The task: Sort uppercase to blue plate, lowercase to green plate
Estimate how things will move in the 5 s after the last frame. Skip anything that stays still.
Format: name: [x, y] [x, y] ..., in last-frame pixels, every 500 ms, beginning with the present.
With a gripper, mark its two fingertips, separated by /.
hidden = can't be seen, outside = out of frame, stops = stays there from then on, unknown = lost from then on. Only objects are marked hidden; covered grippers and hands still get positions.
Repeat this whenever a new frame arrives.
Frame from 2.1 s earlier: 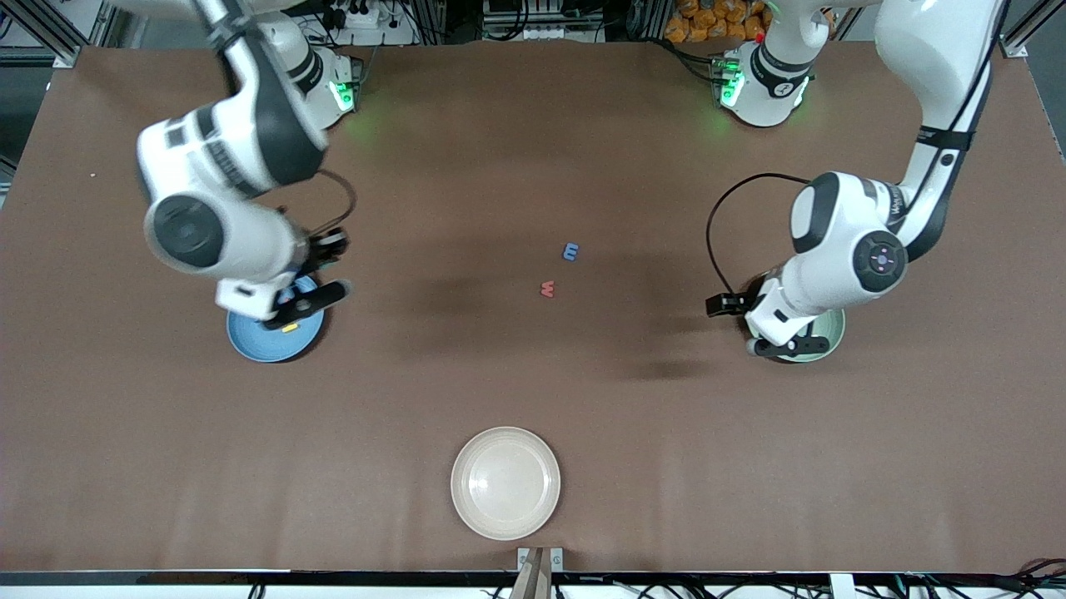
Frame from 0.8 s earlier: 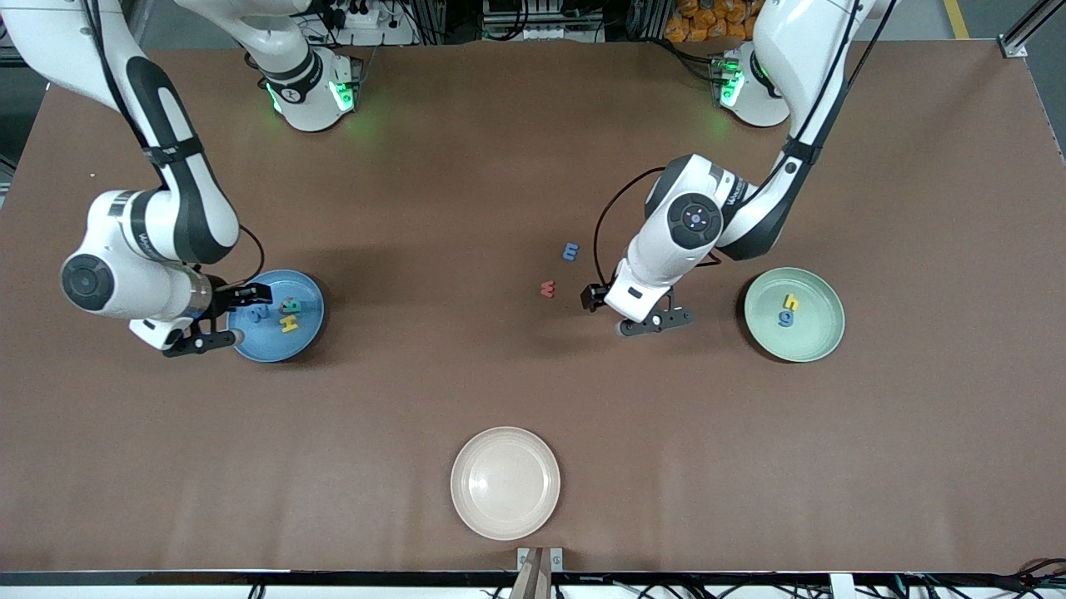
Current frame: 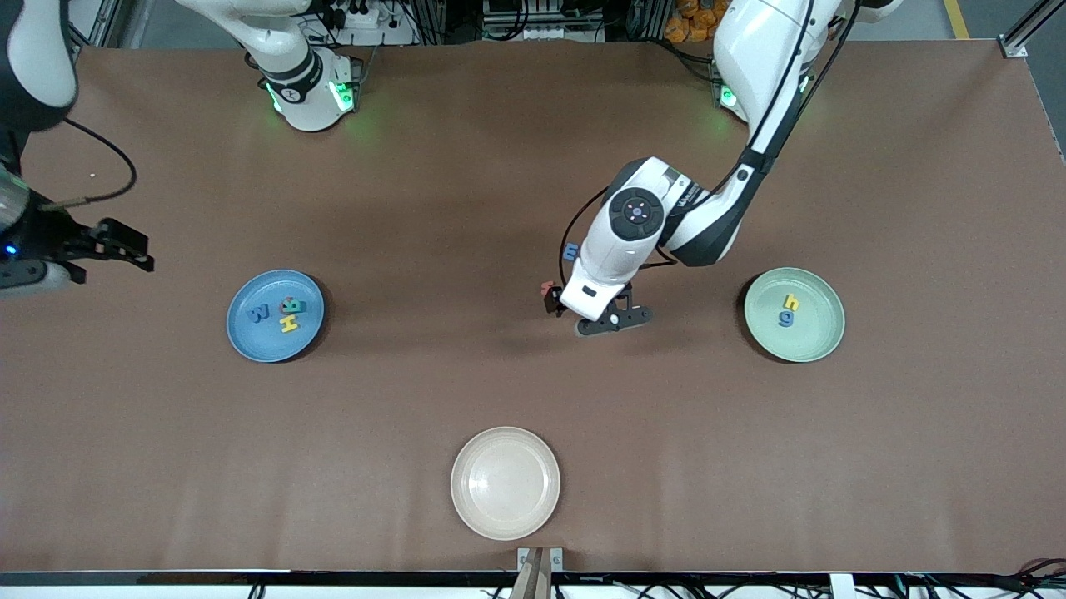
robot's left gripper: [558, 312]/[598, 304] [552, 293]/[591, 288] [544, 271]/[583, 272] [559, 257]/[596, 266] [561, 251]/[592, 258] [558, 245]/[588, 253] [558, 245]/[587, 253] [559, 247]/[573, 251] [564, 249]/[575, 252] [683, 258]/[696, 262] [795, 268]/[808, 272]
robot's right gripper: [89, 278]/[152, 267] [71, 274]/[136, 263] [35, 260]/[106, 250] [32, 251]/[103, 241] [31, 250]/[102, 241] [61, 240]/[129, 234] [72, 241]/[139, 235] [75, 244]/[142, 239] [79, 248]/[144, 243] [76, 254]/[142, 250] [82, 257]/[147, 251]

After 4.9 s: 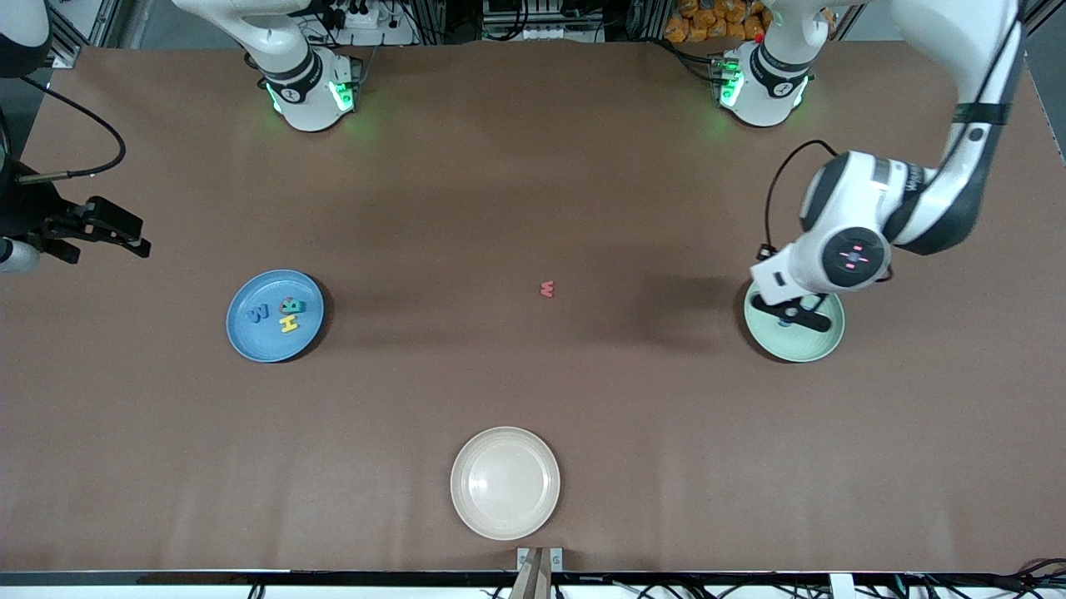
robot's left gripper: [777, 264]/[791, 269] [810, 276]/[823, 280] [797, 279]/[821, 287] [733, 292]/[761, 298] [637, 283]/[666, 286] [572, 292]/[599, 293] [543, 287]/[570, 288] [538, 283]/[566, 286] [533, 286]/[560, 288] stops

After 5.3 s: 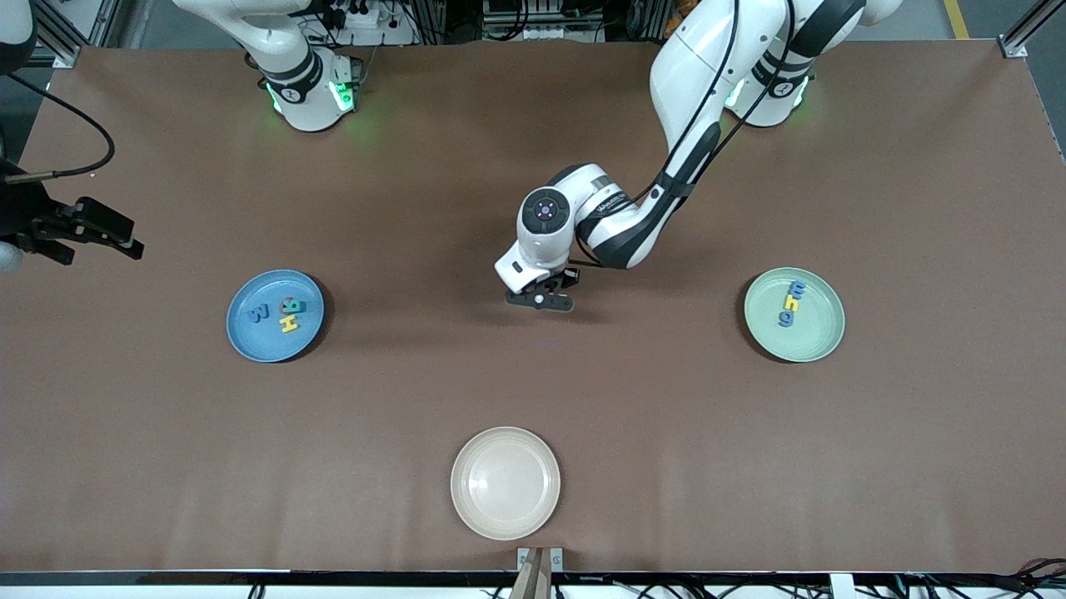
robot's left gripper: [538, 285]/[550, 286] [543, 291]/[555, 292] [628, 304]/[641, 307] [735, 301]/[747, 307] [778, 295]/[790, 302] [789, 296]/[822, 311] [842, 320]/[897, 332] [888, 318]/[950, 324] [927, 279]/[995, 281] [923, 267]/[987, 258] [934, 258]/[998, 247]
robot's right gripper: [75, 258]/[139, 253] [75, 258]/[139, 253] [75, 258]/[139, 253] [75, 258]/[139, 253] [75, 258]/[139, 253] [72, 257]/[136, 253] [68, 257]/[132, 253] [56, 236]/[122, 231] [50, 228]/[117, 223] [47, 222]/[116, 218] [53, 218]/[122, 212]

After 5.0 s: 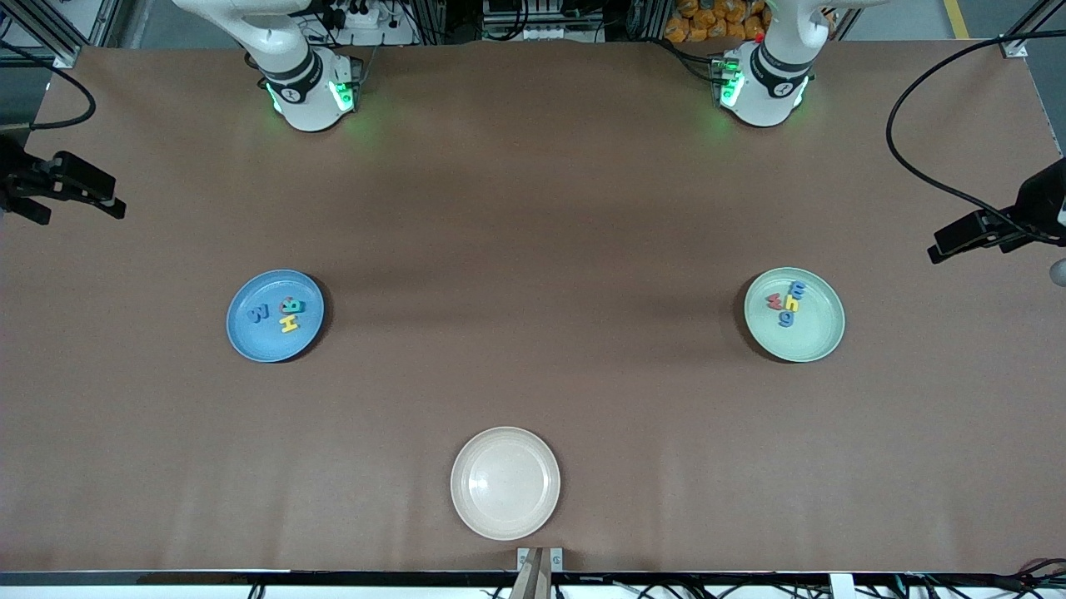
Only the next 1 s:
robot's left gripper: [934, 259]/[998, 248] [949, 245]/[1013, 233] [945, 239]/[1010, 227]

